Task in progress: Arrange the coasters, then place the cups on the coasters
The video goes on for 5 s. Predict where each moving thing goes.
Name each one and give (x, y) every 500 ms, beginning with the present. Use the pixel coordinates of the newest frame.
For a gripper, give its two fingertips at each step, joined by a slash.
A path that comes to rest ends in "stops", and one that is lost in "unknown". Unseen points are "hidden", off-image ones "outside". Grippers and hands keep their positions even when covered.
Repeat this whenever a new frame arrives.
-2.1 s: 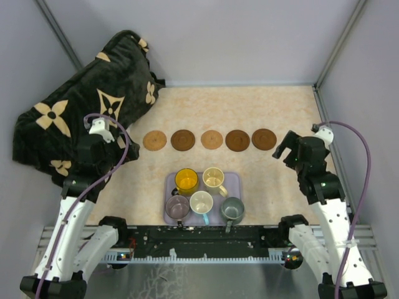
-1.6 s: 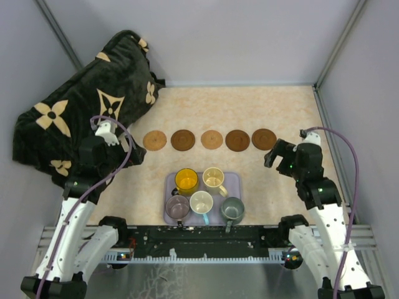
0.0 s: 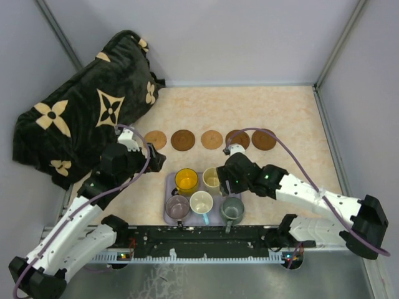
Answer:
cream mug: (214, 181) (214, 181) (213, 180) (213, 179) (211, 178) (210, 177) (212, 178) (213, 178) (221, 157) (254, 133) (263, 129)
robot's right gripper: (221, 188)/(237, 183) (217, 189)/(231, 184) (216, 191)/(228, 186) (217, 193)/(227, 188) (217, 193)/(226, 189) (216, 188)/(224, 185) (219, 190)/(221, 189) (219, 189)/(222, 188) (226, 171)/(228, 170) (251, 148)/(254, 148) (262, 140)/(264, 141)

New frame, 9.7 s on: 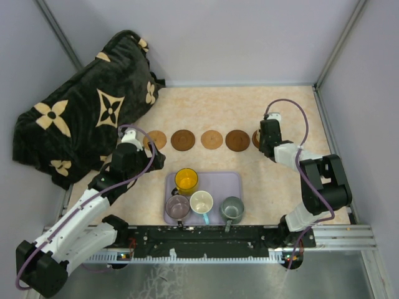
grey-green mug: (232, 211) (232, 211) (232, 211) (232, 211) (232, 211) (232, 211) (232, 211) (232, 211) (230, 209) (228, 201) (229, 196)
robot's right gripper: (266, 146)/(268, 146) (265, 146)/(268, 146) (262, 144)/(271, 145) (265, 134)/(281, 137) (256, 153)/(273, 156) (239, 191)/(254, 191) (236, 199)/(246, 198) (239, 206)/(244, 205) (242, 203)/(244, 202) (238, 192)/(240, 192) (231, 184)/(236, 182)

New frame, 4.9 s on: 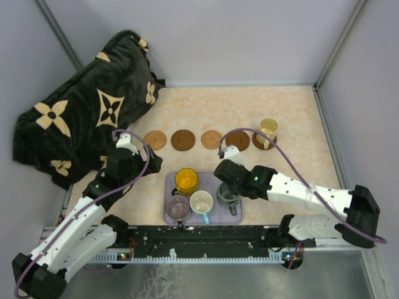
robot's right gripper: (232, 185)/(236, 183) (230, 181)/(239, 178) (230, 201)/(244, 195) (226, 211)/(240, 206) (228, 210)/(239, 206) (229, 209)/(238, 206) (234, 210)/(237, 209) (234, 209)/(237, 208) (231, 191)/(234, 190) (237, 160)/(240, 159) (236, 144)/(239, 144)

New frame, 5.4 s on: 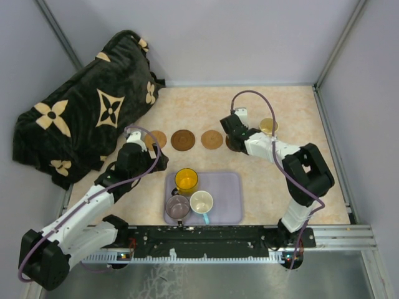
robot's right gripper: (238, 143)/(241, 143) (238, 144)/(241, 144) (239, 146)/(242, 146) (239, 146)/(242, 146) (236, 146)/(245, 146) (235, 144)/(246, 144) (232, 145)/(245, 144) (211, 185)/(226, 181) (207, 202)/(222, 195) (201, 221)/(215, 212) (198, 223)/(211, 215)

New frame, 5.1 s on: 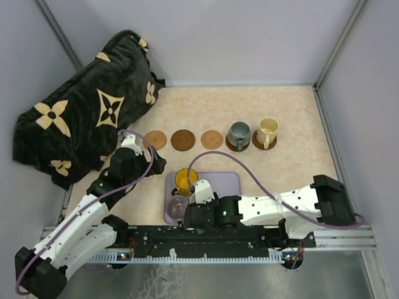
white mug with blue handle: (201, 204) (201, 204) (201, 204) (199, 203) (209, 197) (216, 182) hidden hidden hidden hidden hidden
robot's right gripper: (199, 222)/(212, 215) (202, 220)/(213, 215) (201, 220)/(209, 216) (205, 218)/(206, 217) (213, 212)/(215, 212) (220, 183)/(222, 182) (212, 145)/(214, 145) (207, 142)/(209, 142) (208, 140)/(210, 140) (211, 140)/(213, 140) (211, 142)/(213, 142)

